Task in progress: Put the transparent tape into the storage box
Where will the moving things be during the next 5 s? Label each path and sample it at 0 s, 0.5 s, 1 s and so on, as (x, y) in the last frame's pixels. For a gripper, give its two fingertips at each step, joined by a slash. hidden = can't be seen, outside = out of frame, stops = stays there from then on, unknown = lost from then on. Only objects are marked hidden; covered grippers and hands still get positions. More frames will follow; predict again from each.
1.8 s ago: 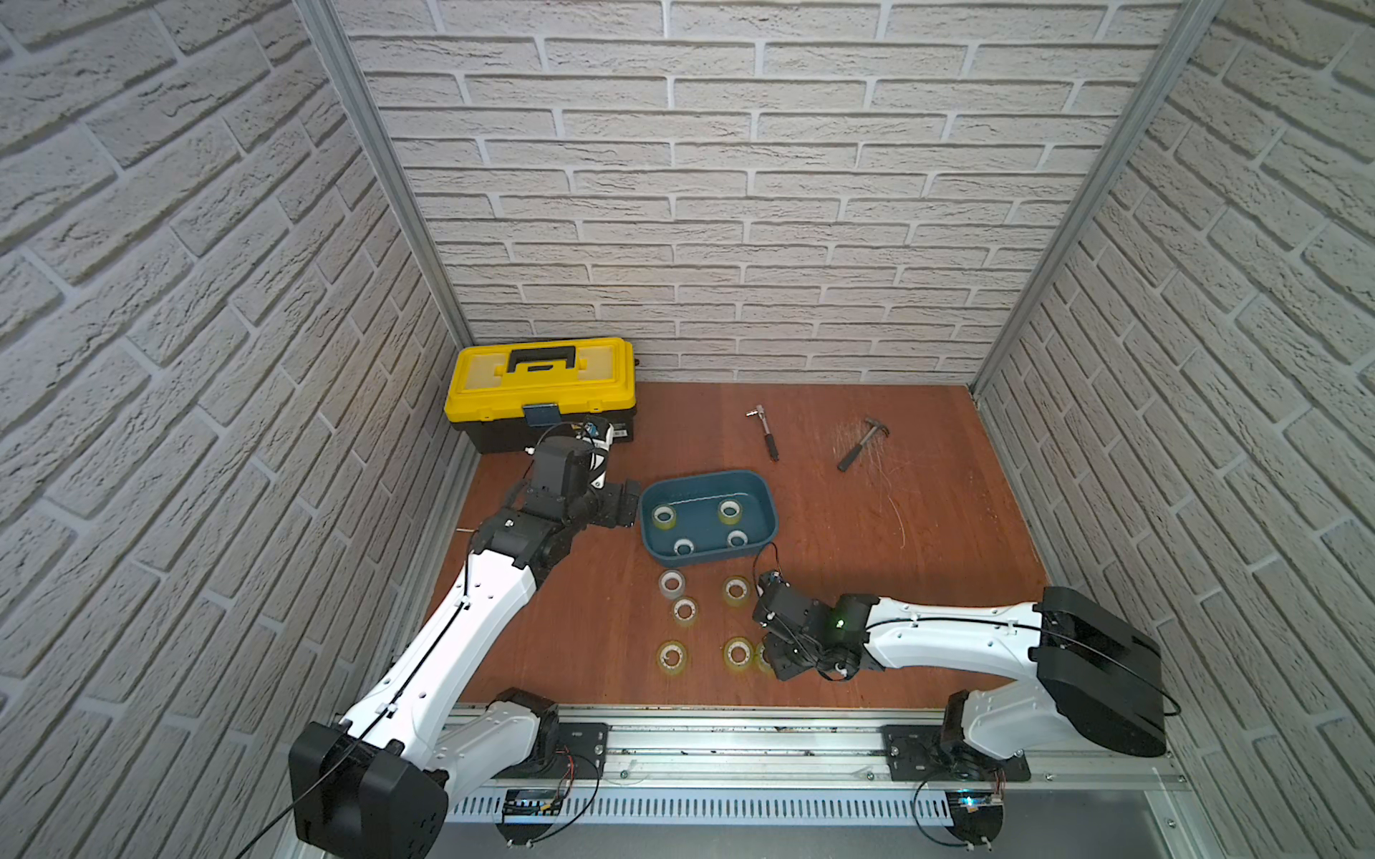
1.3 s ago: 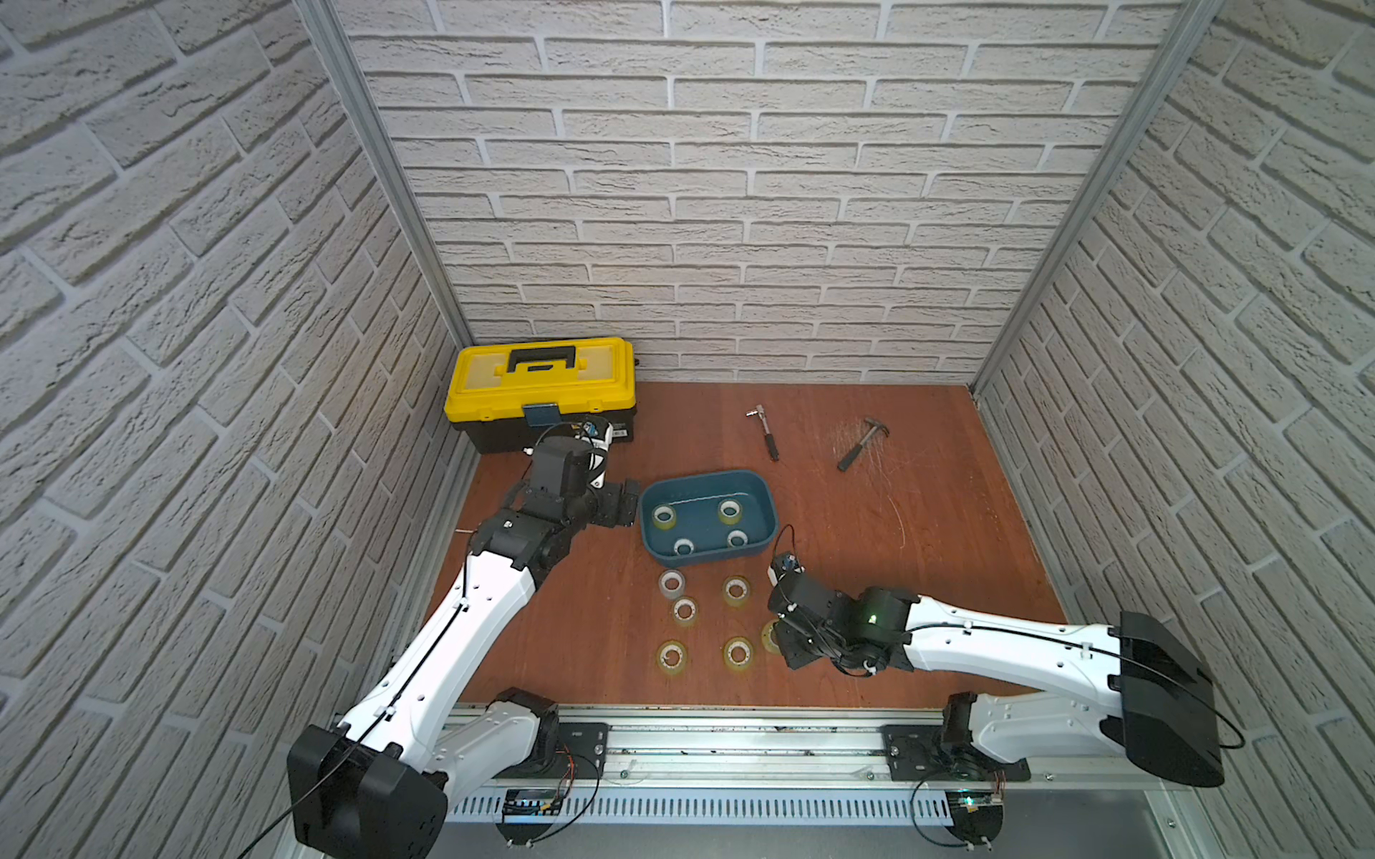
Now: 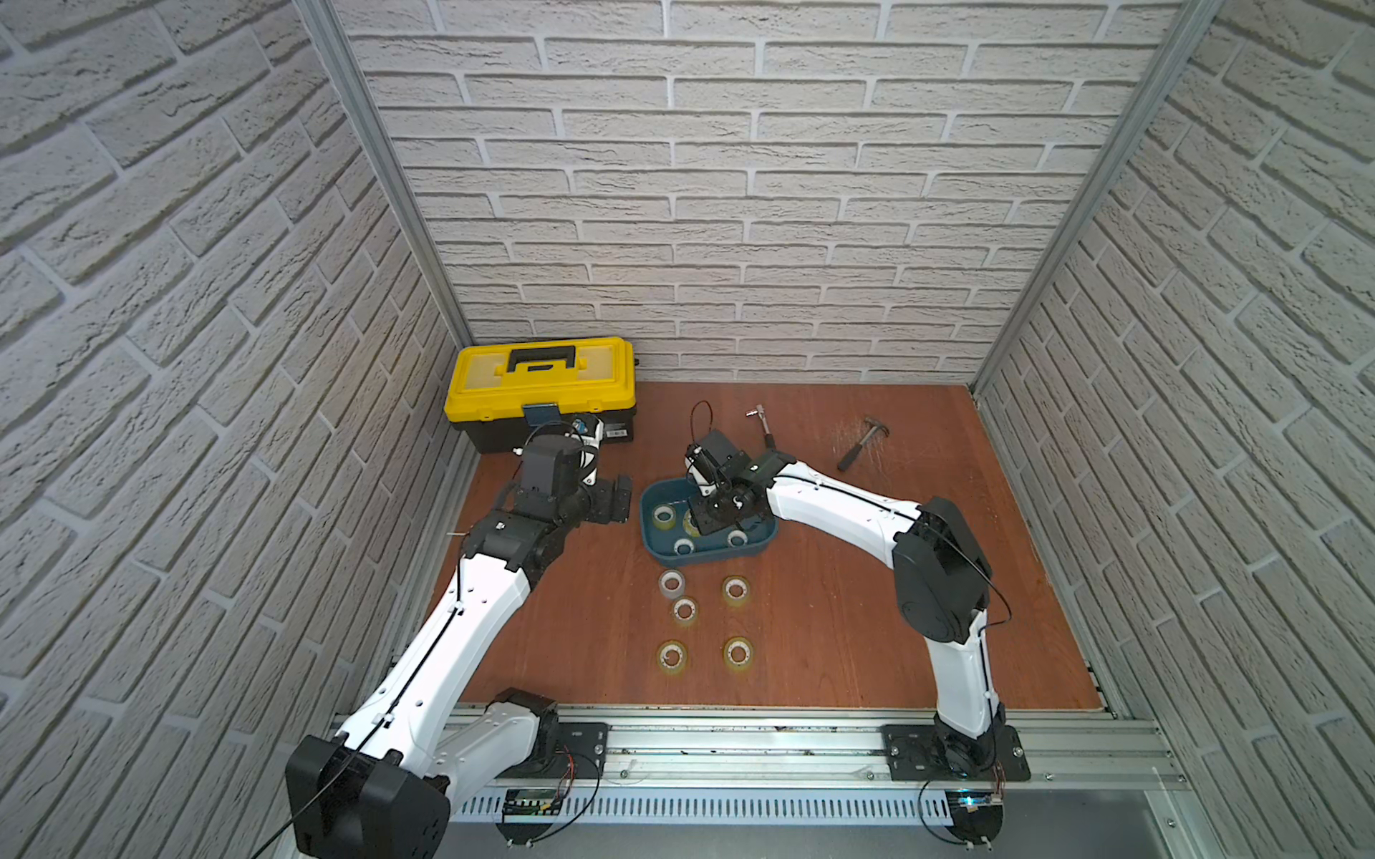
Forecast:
right gripper: (694, 511)/(702, 533) (689, 506)/(698, 525) (684, 502)/(695, 521) (694, 490)/(705, 514) (727, 521)/(742, 548) (758, 568)/(777, 596) (750, 595)/(767, 623) (743, 620)/(760, 649) (743, 642)/(761, 672) (740, 649)/(755, 676) (736, 626)/(753, 656)

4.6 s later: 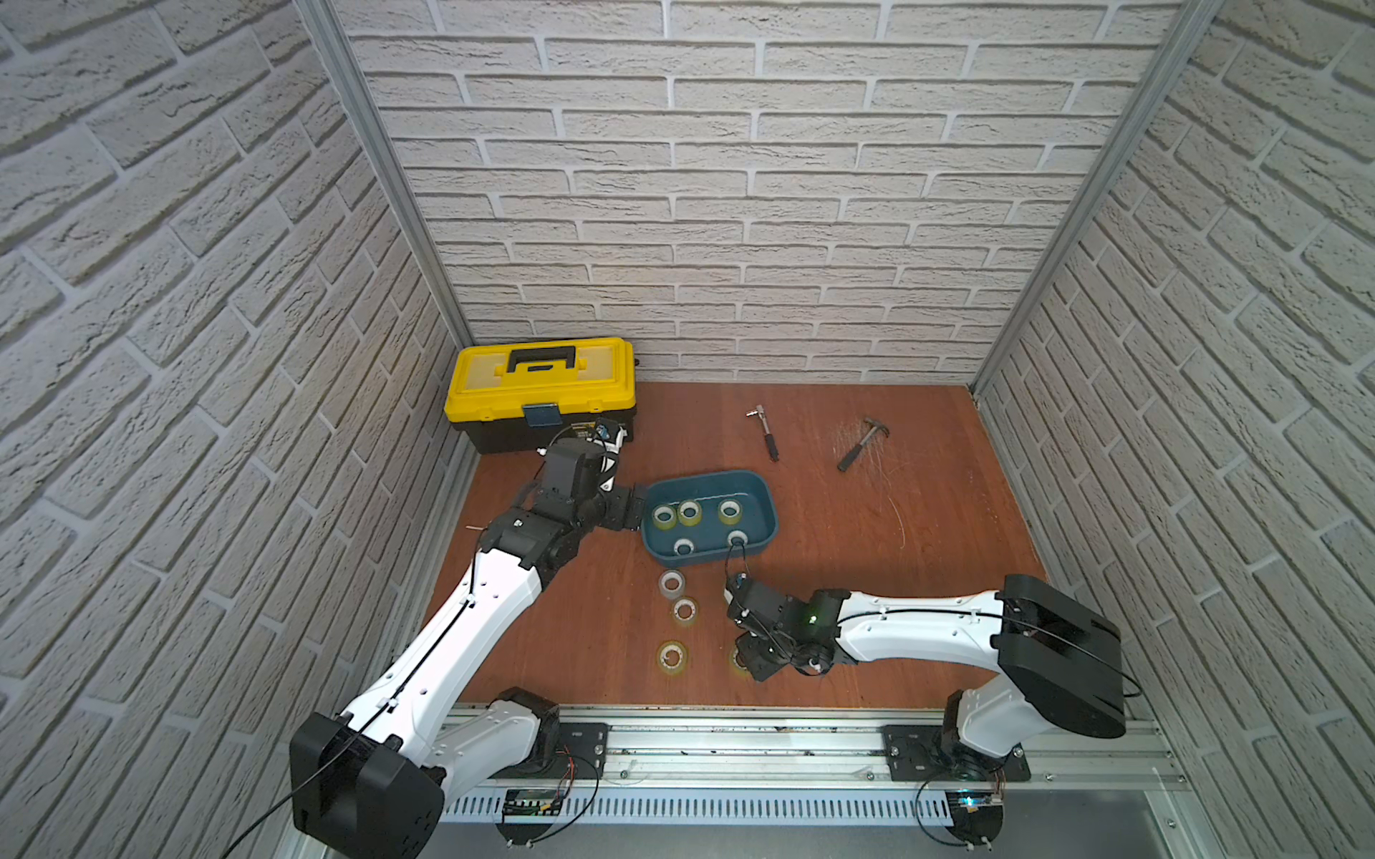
yellowish transparent tape roll: (743, 661) (736, 629) (711, 544) (703, 533) stops
right gripper: (739, 651)/(754, 676) (736, 620)/(752, 651) (707, 533)/(719, 560) (699, 520)/(709, 541) (698, 515)/(710, 539) (722, 526)/(738, 553) (757, 557)/(775, 585) (762, 575)/(778, 603) (753, 577)/(767, 605) (744, 580)/(756, 606) (735, 582)/(746, 608)

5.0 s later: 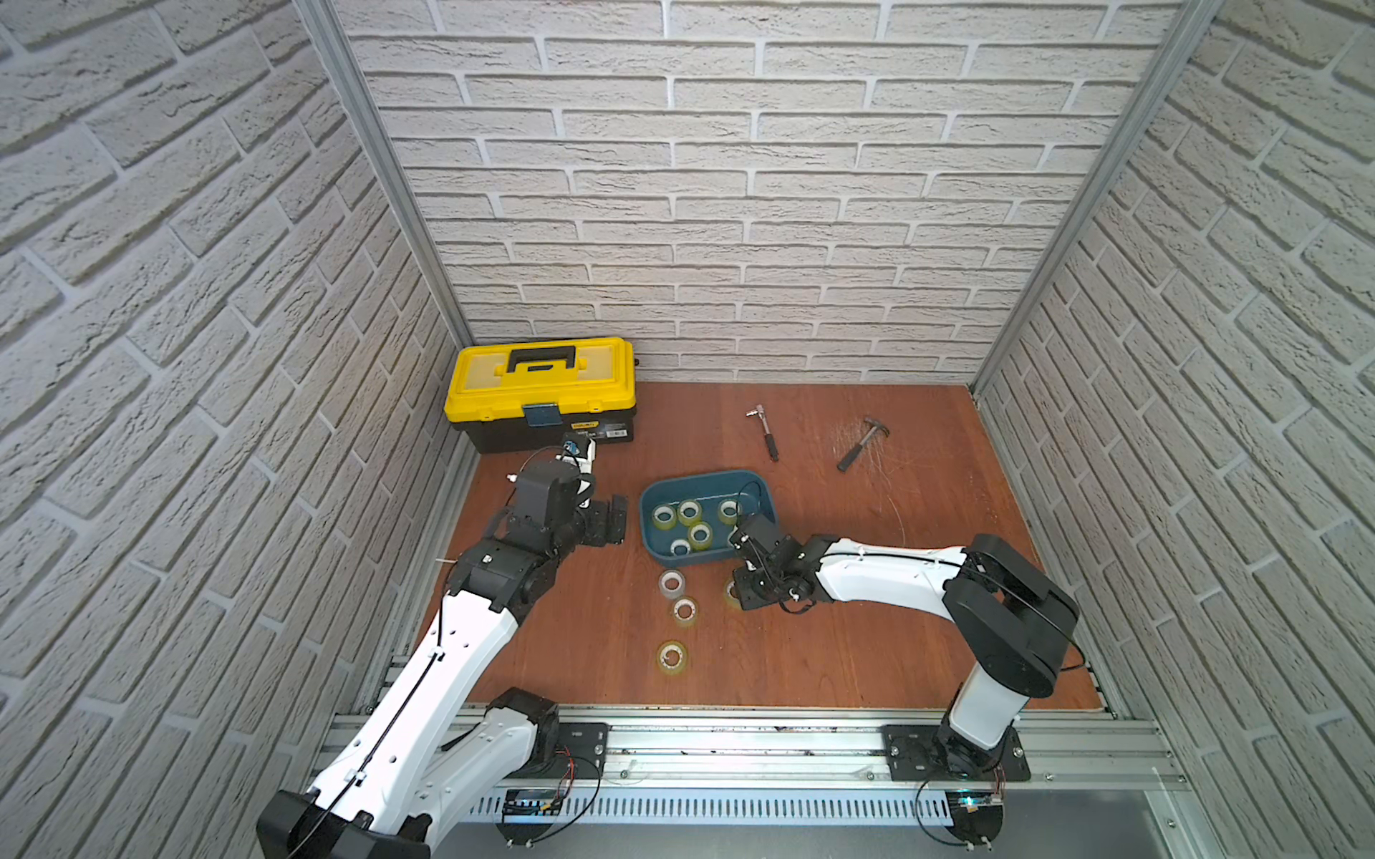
yellowish transparent tape roll: (737, 595) (746, 585) (748, 558) (733, 532) (720, 512) (718, 507) (730, 505) (715, 490) stops
left gripper: (625, 498)/(623, 541) (627, 492)/(623, 535) (630, 464)/(627, 505) (626, 451)/(624, 489) (619, 454)/(617, 491) (621, 455)/(619, 494) (625, 455)/(623, 494) stops
right gripper: (735, 582)/(746, 608) (746, 574)/(757, 601) (754, 548)/(765, 578) (736, 523)/(748, 550) (718, 502)/(729, 525) (713, 494)/(724, 515) (726, 494)/(737, 515) (711, 477)/(722, 500) stops

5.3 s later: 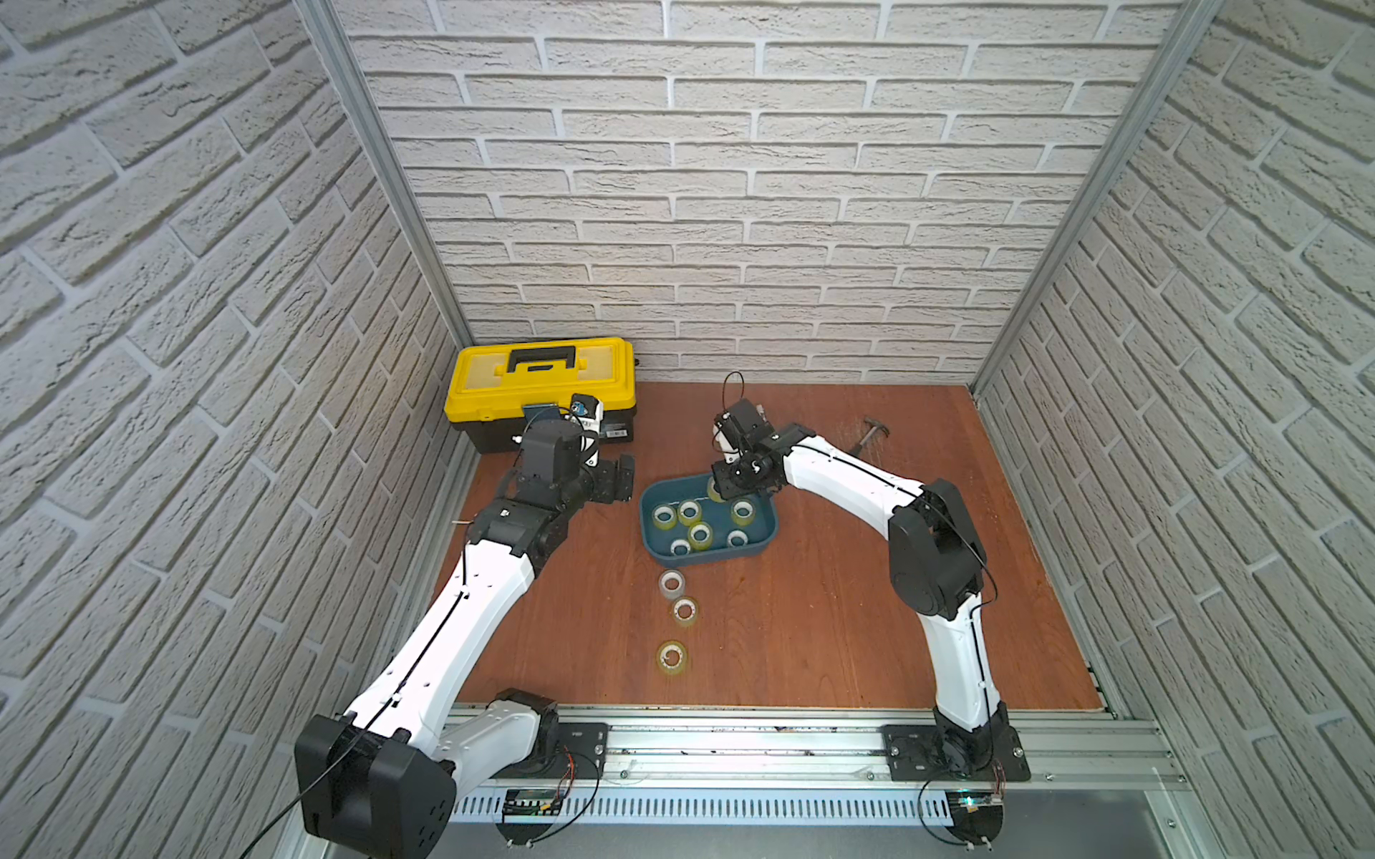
yellowish transparent tape roll: (673, 657) (673, 657) (673, 657) (673, 657) (673, 657) (673, 657) (673, 657) (673, 661) (672, 642) (679, 576) (692, 528)
right gripper: (715, 477)/(726, 500) (714, 489)/(724, 509) (721, 523)/(735, 546) (731, 563)/(748, 590) (731, 606)/(752, 636) (679, 637)/(697, 665) (664, 649)/(681, 677) (664, 653)/(679, 681) (665, 634)/(679, 664) (675, 569)/(689, 598) (687, 520)/(699, 543)

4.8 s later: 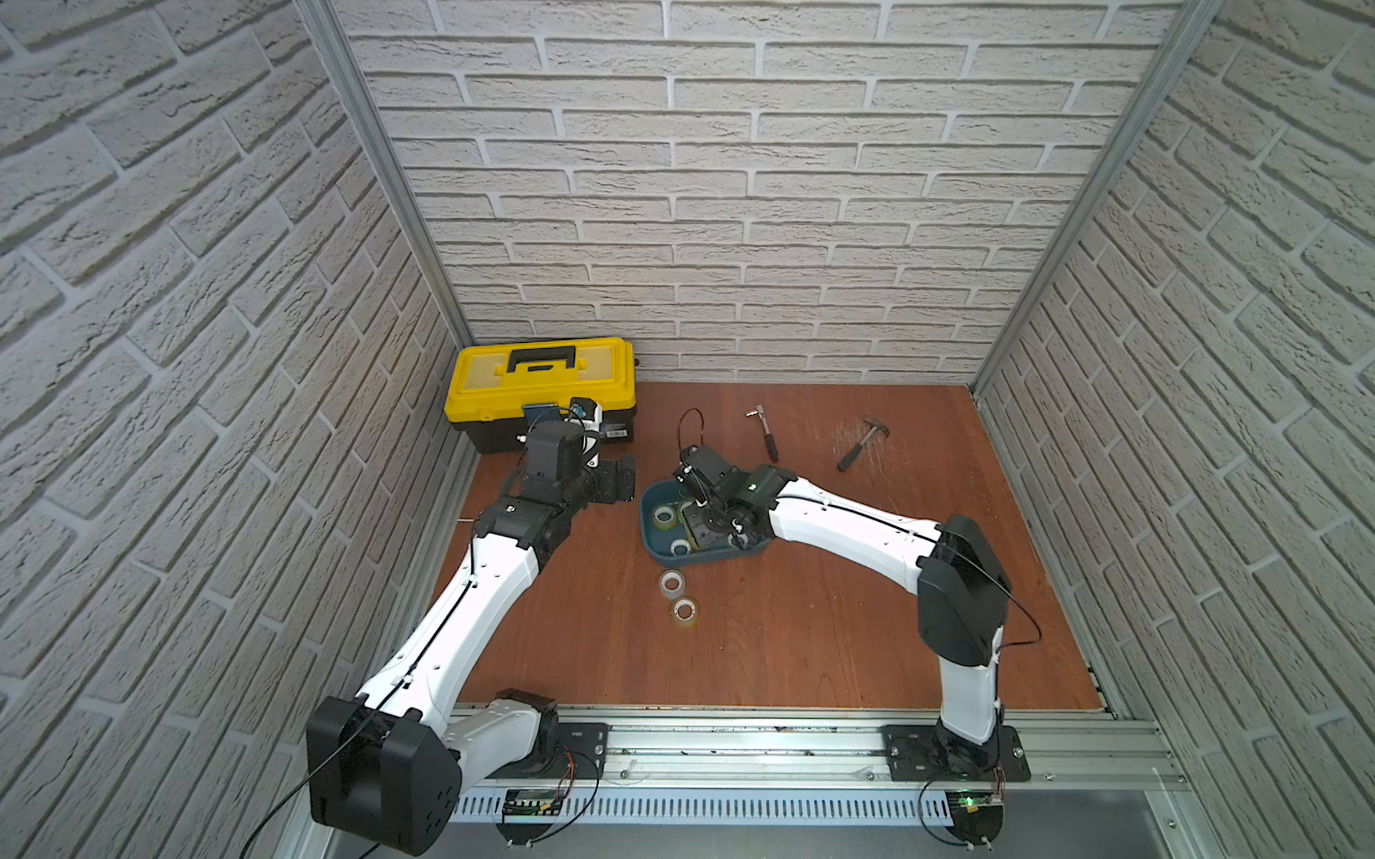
small transparent tape roll: (685, 612) (685, 612) (685, 612) (685, 612) (685, 612) (685, 612) (687, 616) (690, 582) (692, 548) (694, 513) (690, 511)
right gripper: (687, 518)/(698, 541) (687, 525)/(700, 547) (695, 521)/(712, 548) (712, 541)/(729, 569) (720, 595)/(735, 623) (679, 606)/(696, 634) (683, 610)/(696, 636) (685, 575)/(697, 599) (688, 540)/(699, 563) (690, 505)/(700, 526) (685, 500)/(694, 522)

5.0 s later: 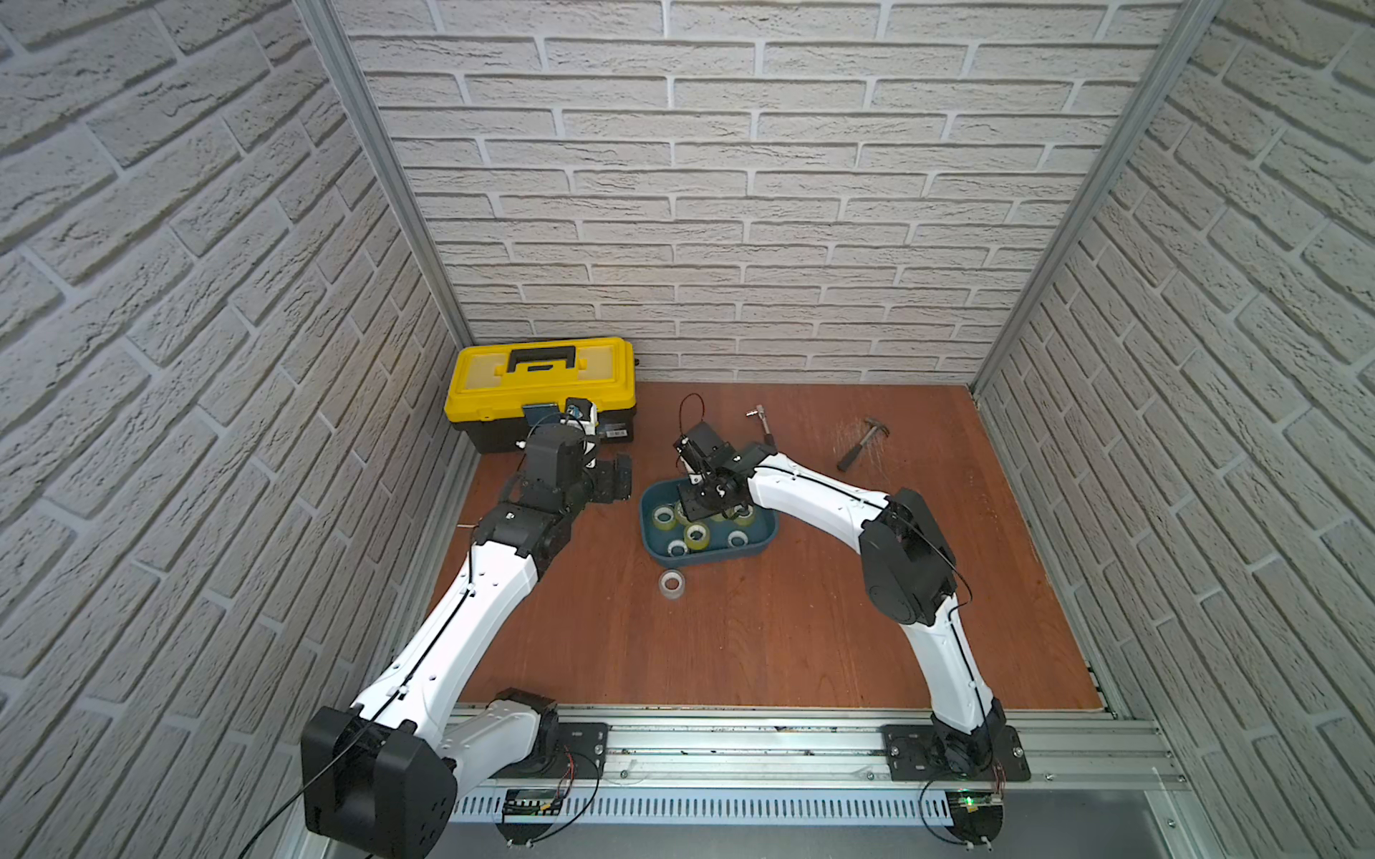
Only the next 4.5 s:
whitish transparent tape roll: (673, 584) (673, 584) (673, 584) (673, 584) (673, 584) (673, 584) (675, 592) (696, 570) (721, 524) (715, 511)
left gripper: (632, 460)/(627, 498) (632, 460)/(627, 498) (632, 457)/(627, 496) (630, 457)/(626, 495) (627, 457)/(625, 494) (627, 456)/(625, 494) (627, 455)/(625, 494) (626, 468)/(624, 509) (621, 492)/(621, 535) (612, 513)/(610, 558)
right gripper: (685, 500)/(694, 522) (688, 502)/(699, 525) (698, 503)/(711, 528) (701, 552)/(716, 581) (689, 573)/(703, 602) (671, 576)/(683, 603) (670, 585)/(680, 611) (696, 563)/(705, 591) (722, 515)/(733, 545) (713, 500)/(722, 522)

